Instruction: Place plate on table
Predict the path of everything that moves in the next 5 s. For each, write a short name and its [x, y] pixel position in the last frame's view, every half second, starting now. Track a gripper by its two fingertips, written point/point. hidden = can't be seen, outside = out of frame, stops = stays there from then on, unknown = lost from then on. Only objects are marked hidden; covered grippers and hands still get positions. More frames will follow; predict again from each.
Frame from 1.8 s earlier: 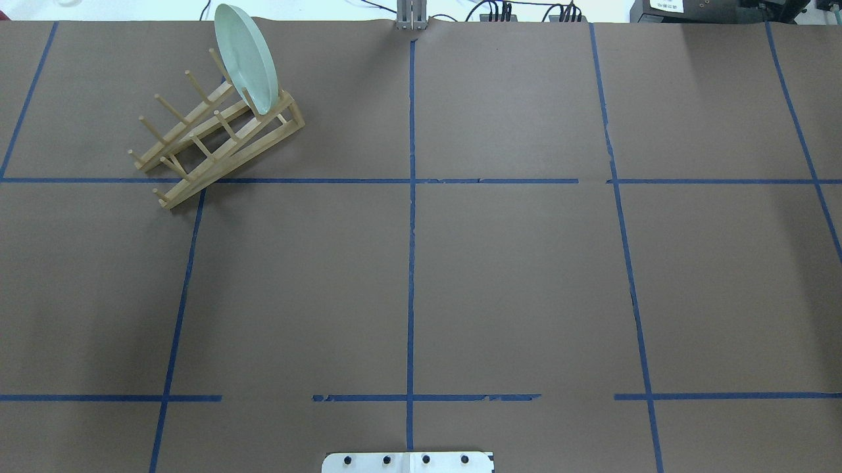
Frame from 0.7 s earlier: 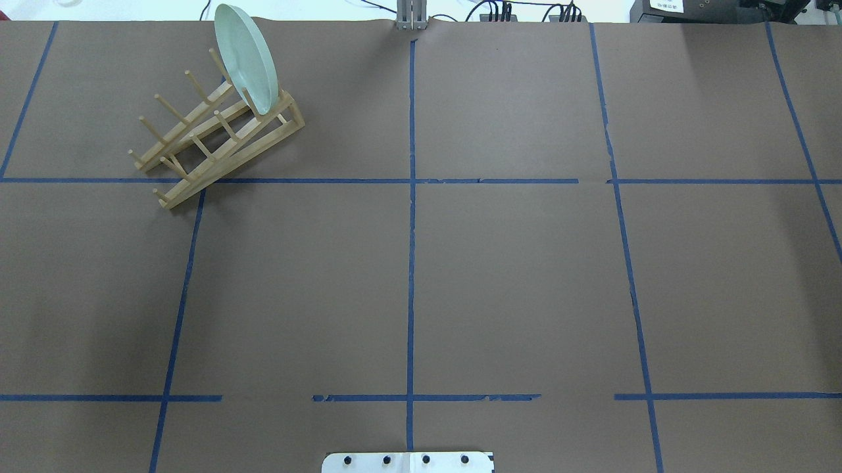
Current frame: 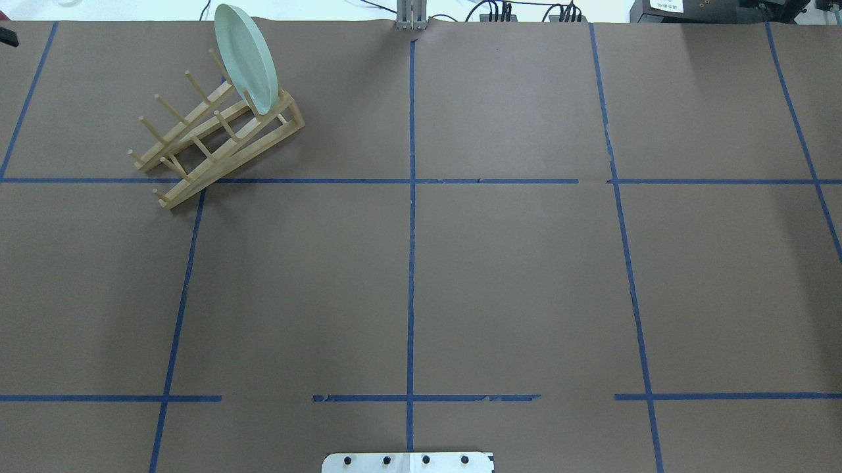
pale green plate: [246, 59] [246, 59] [246, 59] [246, 59] [246, 59] [248, 51] [253, 27] [278, 43] [319, 150] [307, 241] [304, 291]
robot's left gripper: outside/[16, 45] [146, 43]/outside [200, 47]/outside [216, 40]/outside [230, 33]/outside [240, 17]/[244, 0] outside outside [338, 95]/[339, 94] [344, 205]/[345, 204] [344, 269]/[345, 269]

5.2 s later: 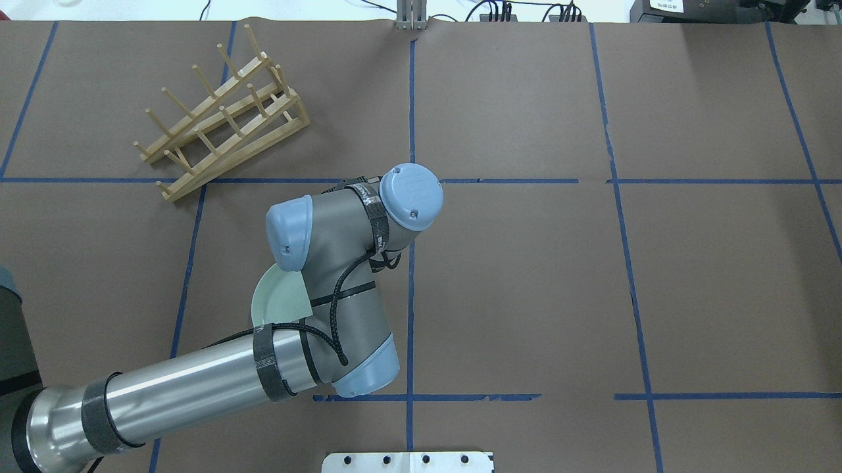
robot's left gripper: [347, 275]/[348, 275] [341, 268]/[361, 259] [248, 133]/[300, 114] [67, 61]/[131, 56] outside outside outside outside outside outside outside

